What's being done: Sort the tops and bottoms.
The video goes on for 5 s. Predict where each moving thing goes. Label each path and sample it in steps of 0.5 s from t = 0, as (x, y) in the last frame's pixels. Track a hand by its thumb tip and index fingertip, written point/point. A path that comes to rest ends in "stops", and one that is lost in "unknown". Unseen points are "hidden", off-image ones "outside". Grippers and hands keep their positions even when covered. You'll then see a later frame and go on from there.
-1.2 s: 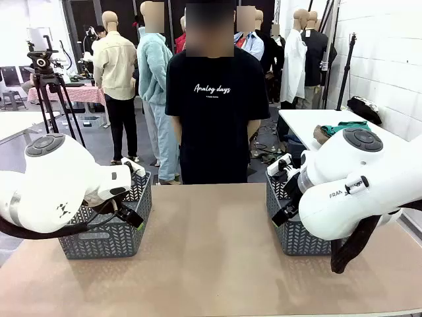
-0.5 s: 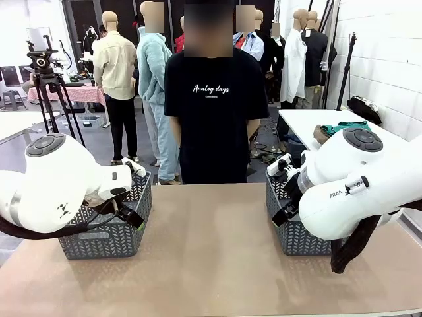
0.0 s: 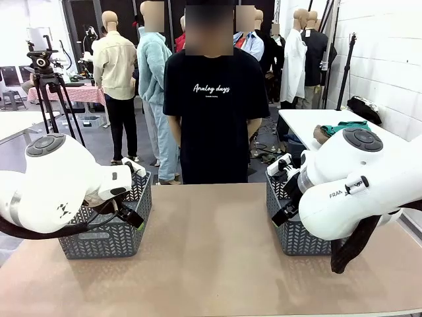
white perforated plastic basket: (343, 141) (343, 141) (343, 141) (343, 141) (343, 141) (343, 141) (344, 141) (341, 140) (321, 129) (271, 123) (217, 141)
teal green garment: (345, 129) (345, 129) (345, 129) (345, 129) (345, 129) (345, 129) (346, 129) (342, 129) (322, 116) (270, 107) (224, 124)
brown garment: (333, 136) (333, 136) (333, 136) (333, 136) (333, 136) (333, 136) (335, 136) (334, 136) (319, 126) (275, 120) (227, 137)
human hand on the left: outside outside outside outside outside (190, 176)/(185, 178) (188, 179)/(183, 181) (188, 183)/(183, 187) (213, 165)/(211, 173) (231, 118)/(240, 141) (191, 117)/(188, 136)
human hand on the right: outside outside outside outside outside (320, 130)/(317, 139) (323, 130)/(320, 141) (320, 127)/(317, 139) (301, 116)/(298, 127) (280, 108)/(281, 118) (258, 129)/(264, 149)

